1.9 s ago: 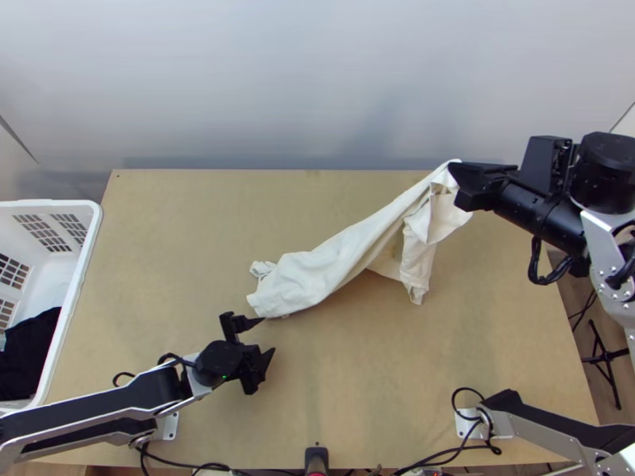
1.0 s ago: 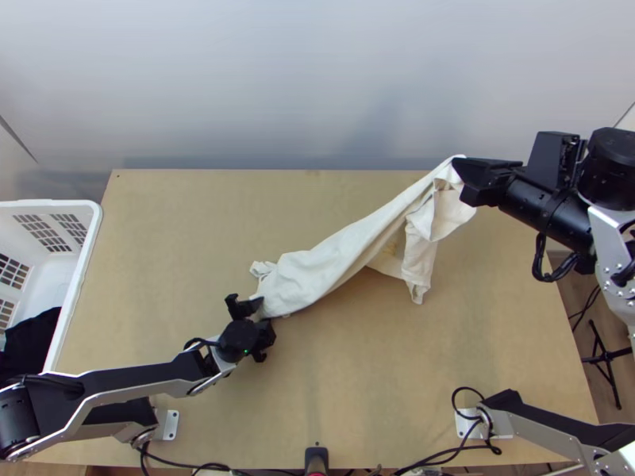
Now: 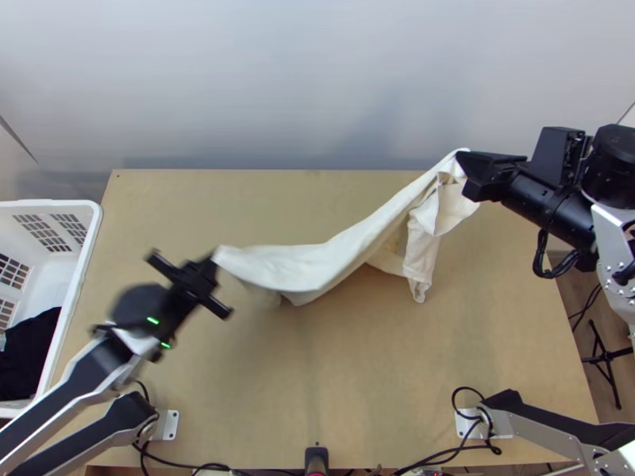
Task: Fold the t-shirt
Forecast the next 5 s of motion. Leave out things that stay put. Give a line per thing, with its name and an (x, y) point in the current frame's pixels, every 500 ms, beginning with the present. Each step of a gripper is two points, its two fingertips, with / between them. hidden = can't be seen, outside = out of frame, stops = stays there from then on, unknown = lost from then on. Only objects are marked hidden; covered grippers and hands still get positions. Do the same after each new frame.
cream t-shirt: (361, 241) (345, 201) (334, 181) (332, 228) (326, 297) (314, 324) (309, 314) (307, 296) (306, 285) (306, 274) (306, 279)
robot's left gripper: (227, 250)/(227, 250) (146, 201)/(146, 201) (83, 160)/(83, 160) (12, 156)/(12, 156) outside (104, 217)/(104, 217) (181, 216)/(181, 216) (188, 177)/(188, 177) (195, 166)/(195, 166) (183, 190)/(183, 190) (190, 216)/(190, 216)
robot's right gripper: (455, 148)/(455, 148) (500, 95)/(500, 95) (565, 57)/(565, 57) outside outside (530, 227)/(530, 227) (439, 225)/(439, 225) (429, 177)/(429, 177) (418, 161)/(418, 161) (409, 213)/(409, 213) (409, 258)/(409, 258)

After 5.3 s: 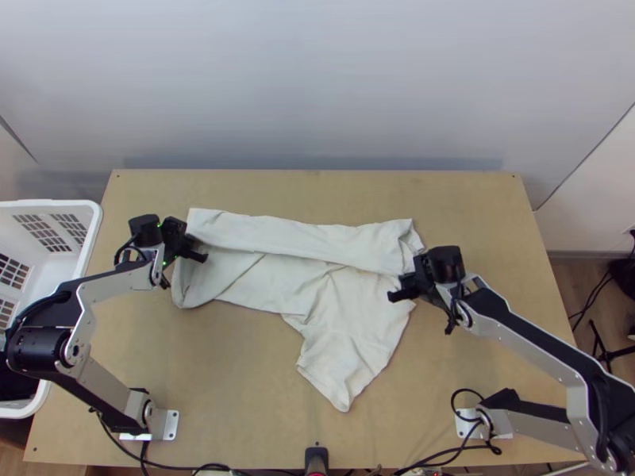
robot's left gripper: (188, 230)/(196, 233) (158, 237)/(187, 248) (157, 283)/(180, 303) (174, 300)/(193, 322) (179, 297)/(198, 319) (182, 293)/(201, 314) (189, 299)/(195, 306) (192, 299)/(192, 299) (192, 299)/(192, 299) (190, 296)/(190, 296) (188, 293)/(188, 293)
robot's right gripper: (399, 277)/(406, 274) (388, 306)/(418, 296) (383, 352)/(409, 338) (383, 369)/(406, 351) (382, 373)/(404, 354) (373, 385)/(393, 365) (369, 397)/(388, 374) (355, 409)/(373, 384) (338, 415)/(357, 384) (338, 409)/(354, 379) (352, 396)/(353, 395)

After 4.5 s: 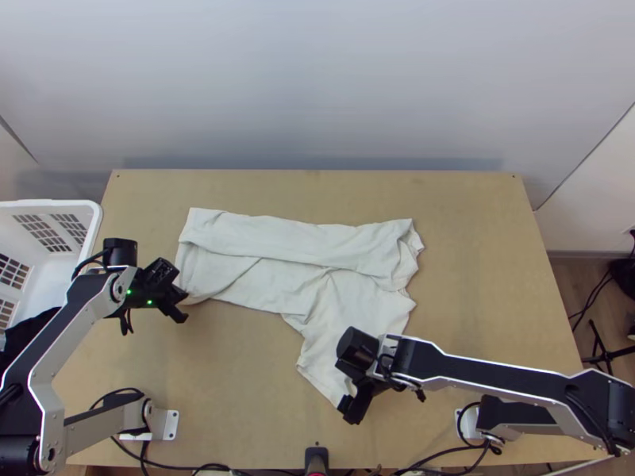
cream t-shirt: (306, 283) (306, 279) (306, 276) (302, 267) (301, 258) (303, 252) stops
robot's left gripper: (190, 296)/(190, 296) (188, 293)/(188, 293) (183, 281)/(183, 281) (169, 257)/(169, 257) (162, 236)/(162, 236) (169, 220)/(169, 220) (182, 211)/(182, 211) (188, 216)/(188, 216) (171, 209)/(195, 212) (159, 217)/(181, 215) (168, 231)/(186, 226)
robot's right gripper: (338, 409)/(354, 379) (352, 396)/(353, 395) (348, 339)/(348, 338) (369, 261)/(370, 261) (399, 224)/(399, 224) (412, 198)/(412, 197) (408, 207)/(408, 207) (402, 240)/(402, 240) (388, 267)/(410, 245) (387, 255)/(418, 234) (392, 249)/(426, 230)

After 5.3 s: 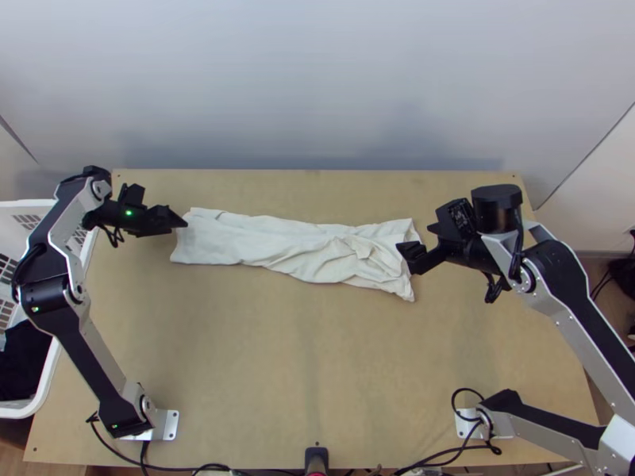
cream t-shirt: (304, 250) (304, 250) (304, 250) (304, 250) (304, 250) (304, 250) (307, 250) (311, 249) (325, 248) (338, 247) (346, 249)
robot's left gripper: (176, 231)/(192, 225) (187, 231)/(203, 225) (174, 230)/(190, 225) (183, 234)/(200, 230) (190, 235)/(206, 231) (199, 237)/(210, 235) (201, 226)/(201, 226) (213, 220)/(214, 220) (248, 212)/(249, 212) (296, 213)/(296, 213) (340, 224)/(340, 224)
robot's right gripper: (394, 245)/(429, 226) (396, 247)/(431, 228) (394, 250)/(429, 231) (395, 248)/(429, 229) (396, 250)/(431, 231) (398, 254)/(433, 235) (399, 259)/(434, 241) (405, 269)/(440, 252) (415, 285)/(450, 269) (417, 297)/(452, 282) (419, 306)/(453, 292)

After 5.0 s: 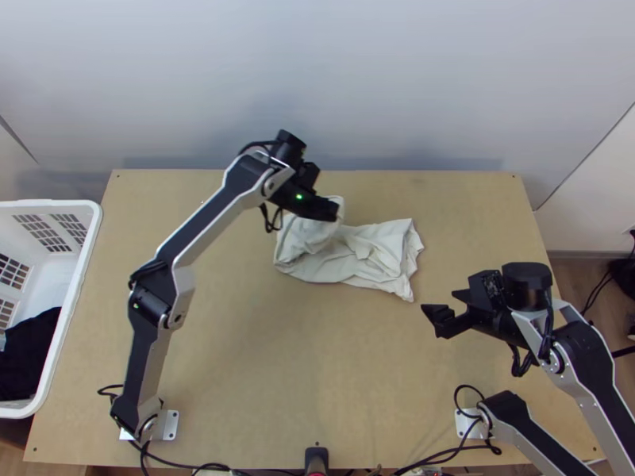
cream t-shirt: (346, 249) (352, 251) (359, 253) (360, 254) (359, 253) (358, 253) (385, 240) (432, 218) (479, 196) (492, 193) (499, 190)
robot's left gripper: (340, 224)/(340, 224) (384, 242)/(384, 242) (392, 243)/(418, 249) (343, 219)/(369, 224) (289, 215)/(315, 223) (251, 208)/(278, 215) (230, 205)/(258, 209) (211, 214)/(239, 218) (189, 222)/(217, 226) (175, 227)/(204, 230) (170, 227)/(199, 230)
robot's right gripper: (419, 306)/(453, 292) (423, 312)/(457, 300) (424, 315)/(457, 306) (421, 305)/(453, 300) (395, 285)/(423, 290) (372, 261)/(398, 271) (383, 248)/(386, 249) (460, 201)/(464, 202) (504, 193)/(507, 194) (521, 186)/(524, 187) (517, 192)/(550, 200)

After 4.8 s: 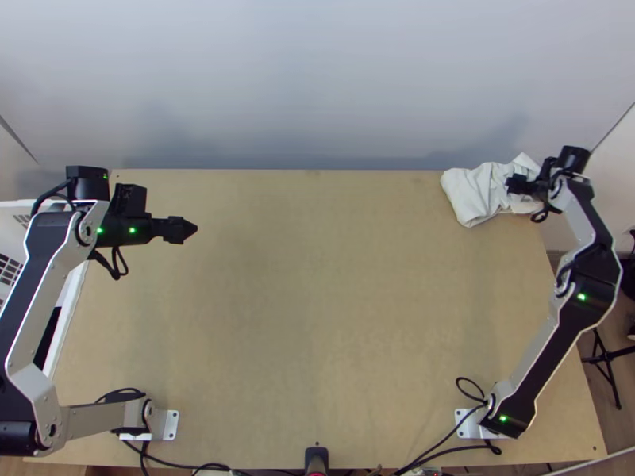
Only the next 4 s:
robot's left gripper: (173, 227)/(202, 230) (156, 230)/(186, 232) (131, 252)/(162, 250) (118, 259)/(152, 258) (120, 260)/(155, 262) (114, 261)/(151, 263) (114, 275)/(153, 278) (115, 286)/(154, 287) (113, 287)/(152, 287)
robot's right gripper: (516, 184)/(544, 191) (521, 209)/(558, 216) (463, 242)/(502, 242) (456, 263)/(497, 258) (462, 269)/(505, 264) (471, 276)/(516, 274) (470, 283)/(513, 283) stops

